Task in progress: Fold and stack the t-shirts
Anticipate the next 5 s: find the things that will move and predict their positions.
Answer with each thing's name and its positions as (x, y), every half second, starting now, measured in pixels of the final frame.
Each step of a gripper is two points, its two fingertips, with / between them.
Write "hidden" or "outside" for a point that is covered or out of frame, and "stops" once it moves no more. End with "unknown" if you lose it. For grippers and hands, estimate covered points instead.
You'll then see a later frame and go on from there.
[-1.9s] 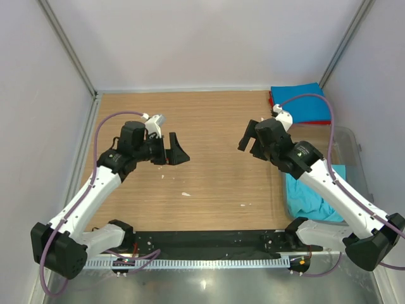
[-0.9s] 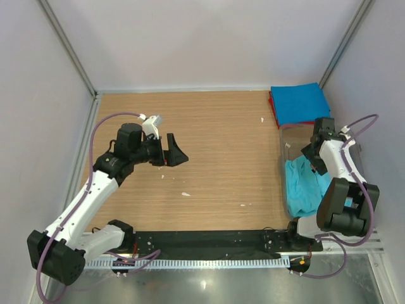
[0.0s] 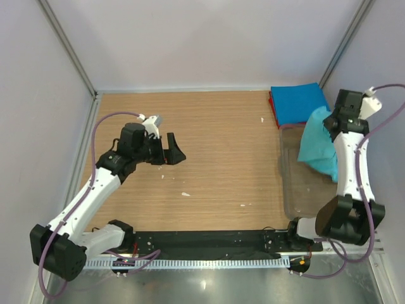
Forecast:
turquoise t-shirt: (320, 145) (240, 92) (219, 129) (211, 142) (211, 142) (211, 142) (202, 143) (187, 144) (183, 147) (183, 148) (198, 158)
robot's left gripper: (167, 156)/(185, 156) (152, 152)/(172, 149) (155, 162)/(174, 157) (185, 162)/(201, 157) (177, 150)/(177, 150) (193, 150)/(209, 151) (209, 158)/(209, 158) (147, 151)/(147, 151) (144, 154)/(146, 152) (158, 158)/(162, 155) (150, 160)/(159, 156)
robot's right gripper: (332, 125)/(333, 126) (247, 80)/(248, 80) (221, 156)/(232, 158) (238, 150)/(247, 153) (233, 154)/(243, 157) (237, 154)/(248, 156) (241, 153)/(251, 156) (238, 150)/(248, 154) (224, 119)/(233, 123) (221, 125)/(227, 127) (245, 155)/(245, 155)

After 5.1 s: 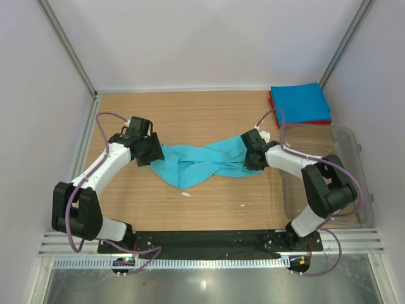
turquoise t-shirt: (204, 162) (204, 163) (202, 164) (202, 164) (203, 165) (194, 171) (190, 173) (189, 173) (189, 173) (192, 168) (194, 167)
robot's left gripper: (151, 163)/(163, 158) (151, 169)/(154, 168) (145, 153)/(157, 149) (159, 152)/(169, 152) (156, 155)/(156, 155) (128, 188)/(137, 182) (142, 170)/(151, 164) (140, 178)/(148, 173) (138, 187)/(145, 182) (141, 184)/(141, 184) (136, 161)/(136, 161)
robot's right gripper: (250, 168)/(250, 168) (249, 161)/(253, 162) (248, 160)/(253, 161) (247, 159)/(252, 161) (245, 160)/(250, 161) (248, 161)/(253, 163) (248, 163)/(252, 165) (252, 161)/(255, 163) (253, 159)/(255, 161) (261, 149)/(261, 149) (274, 150)/(274, 150)

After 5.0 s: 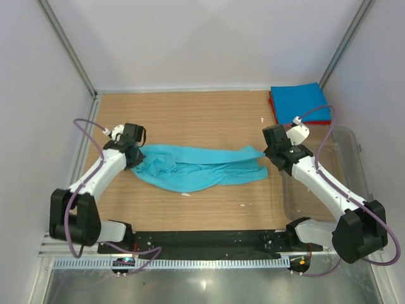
robot's left gripper: (135, 163)/(135, 163) (121, 184)/(130, 176) (147, 178)/(152, 173) (151, 179)/(154, 176) (152, 177)/(154, 175) stops

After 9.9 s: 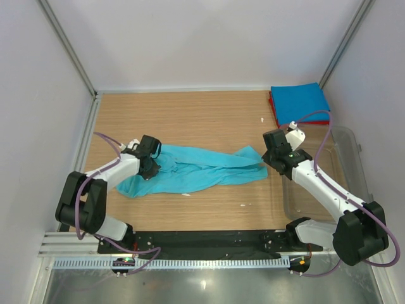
turquoise t-shirt: (187, 170) (184, 165) (214, 139) (256, 145) (266, 149) (266, 149) (266, 149) (266, 149) (262, 146) (215, 129) (180, 121)
robot's left gripper: (153, 174)/(153, 174) (147, 152)/(147, 152) (91, 48)/(91, 48) (139, 118)/(141, 116) (209, 162)/(213, 161) (227, 168)/(232, 168) (234, 170)/(238, 170) (236, 172)/(236, 172) (228, 161)/(228, 161) (145, 88)/(145, 88) (107, 68)/(107, 68)
robot's right gripper: (270, 158)/(270, 158) (270, 150)/(270, 150) (290, 66)/(290, 66) (304, 126)/(304, 126) (298, 153)/(298, 153) (297, 151)/(297, 151) (296, 149)/(296, 149) (295, 150)/(295, 150) (290, 149)/(290, 149) (266, 101)/(266, 101) (292, 85)/(292, 85)

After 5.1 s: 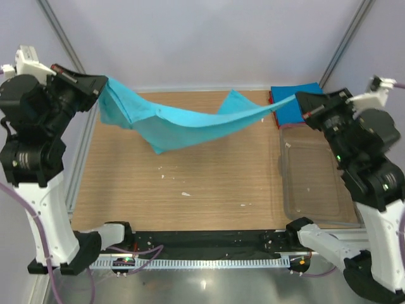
turquoise t-shirt: (180, 123) (191, 172) (172, 130) (193, 88) (193, 140) (195, 147) (196, 150) (196, 148) (196, 145) (196, 143) (197, 141)
robot's left gripper: (105, 76)/(105, 76) (100, 90)/(100, 90) (95, 50)/(95, 50) (103, 90)/(103, 90) (130, 173)/(130, 173) (125, 176)/(125, 176) (129, 173)/(129, 173) (128, 163)/(128, 163) (132, 147)/(132, 147) (139, 138)/(139, 138) (144, 129)/(144, 129)
robot's right gripper: (298, 92)/(298, 92) (288, 101)/(288, 101) (251, 50)/(251, 50) (275, 87)/(275, 87) (267, 156)/(267, 156) (268, 169)/(268, 169) (270, 174)/(270, 174) (273, 173)/(273, 173) (273, 165)/(273, 165) (275, 162)/(275, 162) (274, 159)/(274, 159)

